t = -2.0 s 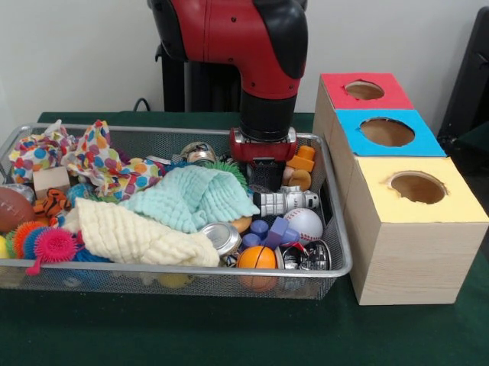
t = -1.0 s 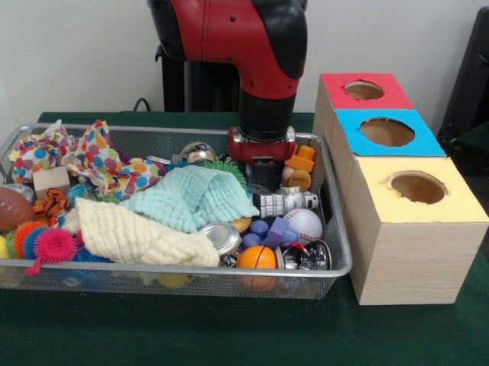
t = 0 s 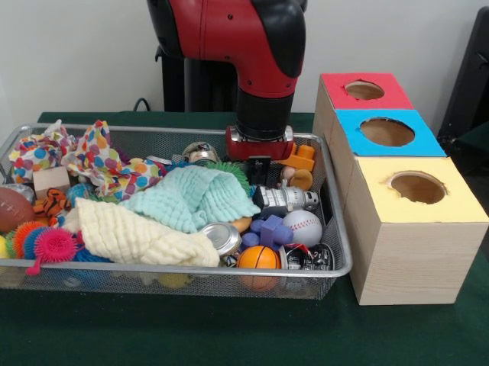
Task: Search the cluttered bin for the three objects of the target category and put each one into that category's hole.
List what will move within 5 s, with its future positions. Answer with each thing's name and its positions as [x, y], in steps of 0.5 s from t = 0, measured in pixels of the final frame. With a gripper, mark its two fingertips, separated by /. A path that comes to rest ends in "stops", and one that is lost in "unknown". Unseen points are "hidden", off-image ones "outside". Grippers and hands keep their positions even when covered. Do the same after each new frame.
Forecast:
gripper: [253, 190]/[253, 190] [252, 187]/[252, 187] [238, 153]/[238, 153] [225, 118]/[225, 118] [226, 111]/[226, 111] [233, 120]/[233, 120] [256, 126]/[256, 126] [273, 120]/[273, 120] [276, 117]/[276, 117] [274, 125]/[274, 125] [278, 139]/[278, 139]

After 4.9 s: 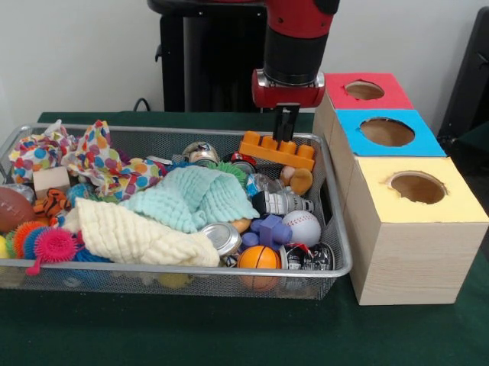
gripper: [278, 139]/[278, 139] [278, 153]/[278, 153] [272, 161]/[272, 161] [259, 162]/[259, 162] [259, 163]/[259, 163] [260, 164]/[260, 164] [273, 166]/[247, 166] [272, 166]/[246, 166] [265, 168]/[239, 168] [257, 181]/[232, 180] [259, 184]/[233, 184]

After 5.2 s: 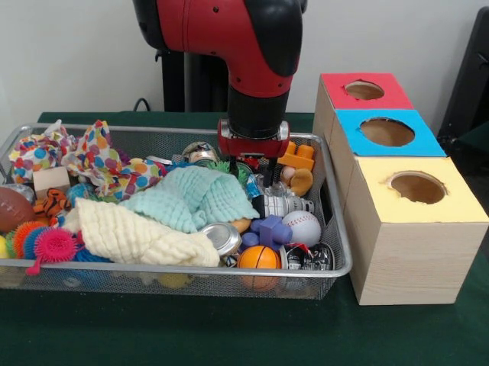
gripper: [259, 185]/[234, 184] [258, 186]/[239, 186] [248, 188]/[247, 188] [248, 188]/[246, 188] [248, 168]/[246, 168] [249, 115]/[249, 115] [248, 103]/[248, 103] [238, 130]/[238, 130] [239, 148]/[239, 148] [246, 141]/[246, 141] [257, 141]/[257, 141]

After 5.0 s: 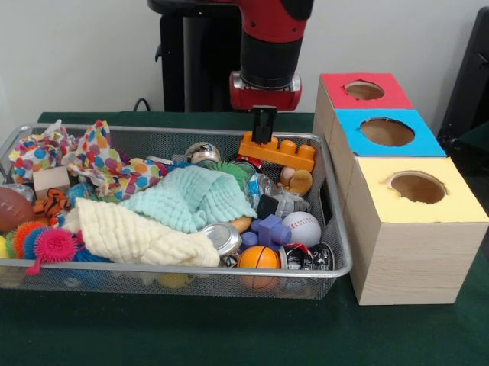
gripper: [257, 141]/[257, 141] [274, 160]/[274, 160] [280, 177]/[278, 178] [283, 180]/[259, 180] [280, 177]/[256, 177] [265, 147]/[238, 147] [258, 151]/[231, 150] [268, 169]/[242, 169] [277, 182]/[252, 183] [279, 196]/[253, 197] [279, 196]/[253, 197]

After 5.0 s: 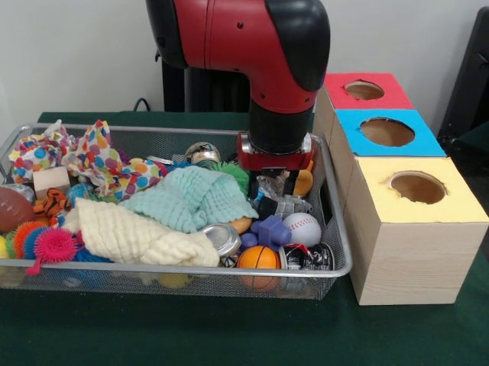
gripper: [279, 196]/[253, 197] [276, 196]/[250, 197] [261, 196]/[235, 197] [251, 200]/[225, 200] [255, 200]/[229, 201] [256, 200]/[229, 201] [256, 199]/[230, 200] [269, 175]/[242, 176] [277, 169]/[249, 170] [277, 179]/[250, 181] [277, 191]/[252, 193]

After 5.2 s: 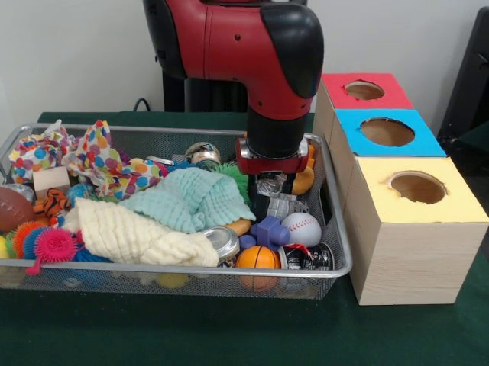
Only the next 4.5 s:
gripper: [277, 198]/[252, 200] [275, 198]/[250, 200] [262, 198]/[237, 200] [258, 200]/[233, 201] [261, 206]/[236, 208] [256, 208]/[246, 209] [254, 211]/[254, 211] [253, 202]/[253, 202] [245, 170]/[245, 170] [235, 162]/[235, 162]

